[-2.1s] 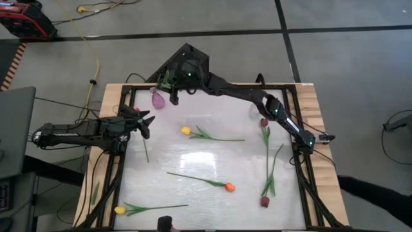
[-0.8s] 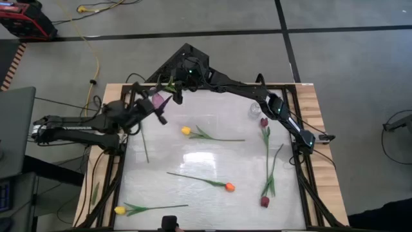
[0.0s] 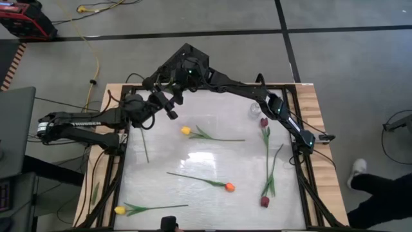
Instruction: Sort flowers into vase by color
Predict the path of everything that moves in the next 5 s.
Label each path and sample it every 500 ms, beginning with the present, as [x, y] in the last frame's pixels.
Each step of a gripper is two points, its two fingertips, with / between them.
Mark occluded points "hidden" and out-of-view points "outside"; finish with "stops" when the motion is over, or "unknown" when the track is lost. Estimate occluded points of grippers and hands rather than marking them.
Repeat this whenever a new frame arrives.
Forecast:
dark purple tulip: [168, 83] [165, 82] [159, 81] stops
robot's left gripper: [174, 83]/[180, 90] [175, 85]/[175, 85] [159, 78]/[159, 78] [147, 73]/[147, 73] [145, 73]/[146, 73] [145, 83]/[152, 89] [152, 100]/[158, 106] [158, 126]/[162, 134] [172, 138]/[174, 146] [173, 140]/[174, 149] [173, 141]/[174, 150]
robot's right gripper: [163, 90]/[164, 81] [163, 90]/[164, 81] [164, 90]/[165, 82] [169, 90]/[170, 81] [185, 85]/[185, 76] [197, 83]/[197, 74] [209, 91]/[209, 83] [222, 115]/[222, 108] [240, 154]/[243, 146] [259, 157]/[267, 153] [263, 157]/[271, 154]

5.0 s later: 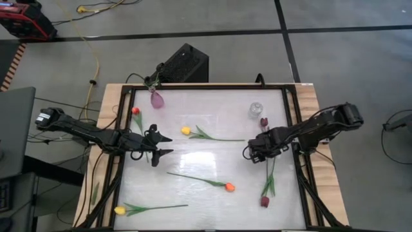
dark purple tulip: [266, 139] [242, 130] [212, 119] [198, 120] [180, 124] [179, 124] [164, 114] [124, 79] [126, 47] [132, 31] [135, 33]
dark purple tulip with curved stem: [270, 184] [273, 181] [277, 179] stops
robot's left gripper: [173, 141]/[174, 150] [173, 139]/[174, 148] [171, 133]/[174, 141] [180, 134]/[181, 142] [188, 137]/[188, 146] [188, 141]/[188, 141] [178, 129]/[178, 129] [146, 92]/[146, 92] [142, 63]/[142, 63] [143, 50]/[143, 50] [145, 60]/[145, 60]
robot's right gripper: [263, 157]/[271, 154] [258, 153]/[258, 153] [217, 136]/[217, 136] [195, 135]/[195, 135] [182, 138]/[182, 138] [182, 139]/[182, 137] [186, 140]/[185, 131] [188, 143]/[188, 133] [189, 143]/[190, 134] [191, 147]/[191, 137] [194, 151]/[194, 142]

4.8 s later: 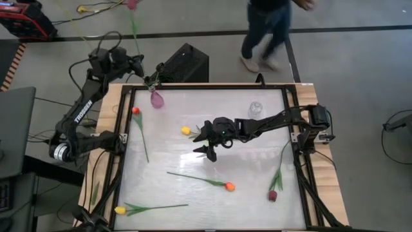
dark purple tulip: [135, 28] [135, 40] [137, 48] [140, 50] [139, 53] [132, 56] stops
robot's left gripper: [143, 56]/[143, 56] [145, 67]/[145, 67] [147, 73]/[147, 73] [151, 77]/[151, 77] [148, 78]/[150, 80] [146, 86]/[149, 88] [145, 86]/[146, 87] [130, 58]/[130, 58] [121, 53]/[121, 53] [118, 64]/[118, 64] [118, 69]/[118, 69]
robot's right gripper: [193, 151]/[193, 141] [195, 152]/[195, 142] [194, 151]/[194, 142] [194, 151]/[194, 142] [194, 151]/[194, 142] [194, 151]/[195, 142] [195, 152]/[194, 143] [195, 150]/[195, 141] [197, 153]/[197, 144] [199, 154]/[198, 145] [201, 158]/[200, 149]

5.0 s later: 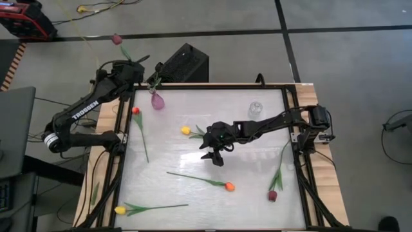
robot's left gripper: [118, 69]/[118, 69] [124, 74]/[124, 74] [132, 74]/[132, 74] [127, 70]/[127, 70] [135, 69]/[135, 69] [138, 54]/[138, 54] [131, 29]/[135, 30] [117, 17]/[124, 17] [104, 19]/[111, 19] [108, 28]/[115, 29] [125, 35]/[131, 36]
robot's right gripper: [201, 158]/[200, 149] [201, 159]/[200, 150] [201, 159]/[200, 150] [200, 157]/[199, 147] [192, 134]/[192, 124] [192, 130]/[193, 121] [193, 136]/[193, 127] [195, 149]/[195, 139] [198, 152]/[197, 143] stops

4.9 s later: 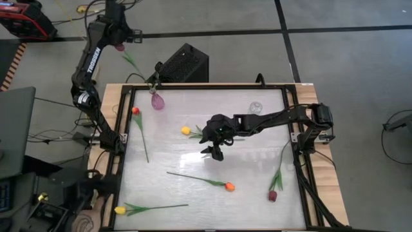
dark purple tulip: [132, 63] [139, 70] [140, 72] stops
dark purple tulip with curved stem: [277, 179] [277, 179] [277, 179] [277, 179] [277, 179] [277, 179] [277, 179] [277, 179] [277, 179] [277, 179] [244, 166]
orange tulip: [211, 182] [211, 182] [211, 182] [211, 182] [211, 182] [211, 182] [211, 182] [211, 182] [211, 182] [211, 182] [202, 182]
robot's left gripper: [122, 36]/[128, 37] [141, 37]/[146, 37] [144, 25]/[149, 27] [156, 65]/[158, 71] [154, 104]/[153, 111] [160, 135]/[156, 141] [166, 163]/[162, 169] [170, 170]/[166, 175] [172, 172]/[168, 177] [175, 172]/[171, 178] [177, 169]/[173, 175]
robot's right gripper: [201, 153]/[200, 143] [201, 152]/[200, 143] [202, 153]/[201, 143] [208, 156]/[207, 146] [207, 156]/[206, 147] [207, 156]/[206, 147] [220, 170]/[219, 161] [268, 169]/[263, 160] [289, 164]/[282, 157] [282, 162]/[277, 158] [255, 164]/[255, 164]

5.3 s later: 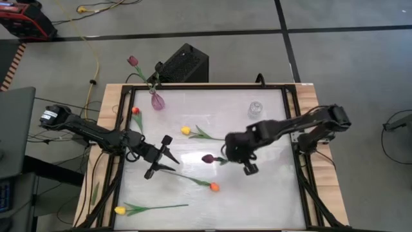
dark purple tulip with curved stem: [225, 159] [201, 135] [192, 130] [193, 131] [189, 132] [189, 131] [187, 131] [173, 108] [131, 64] [133, 46] [140, 37]
robot's left gripper: [179, 164]/[176, 170] [182, 150]/[180, 157] [183, 143]/[182, 150] [184, 141]/[183, 147] [184, 143]/[183, 149] [184, 144]/[184, 145] [184, 144]/[184, 144] [172, 121]/[172, 121] [137, 83]/[138, 83] [139, 65]/[139, 65] [145, 64]/[145, 64]
robot's right gripper: [234, 163]/[234, 162] [195, 143]/[195, 143] [186, 139]/[186, 138] [185, 141]/[185, 141] [181, 143]/[181, 143] [181, 143]/[181, 142] [182, 143]/[182, 138] [196, 142]/[195, 132] [198, 146]/[196, 137] [197, 146]/[196, 137] [200, 149]/[199, 140]

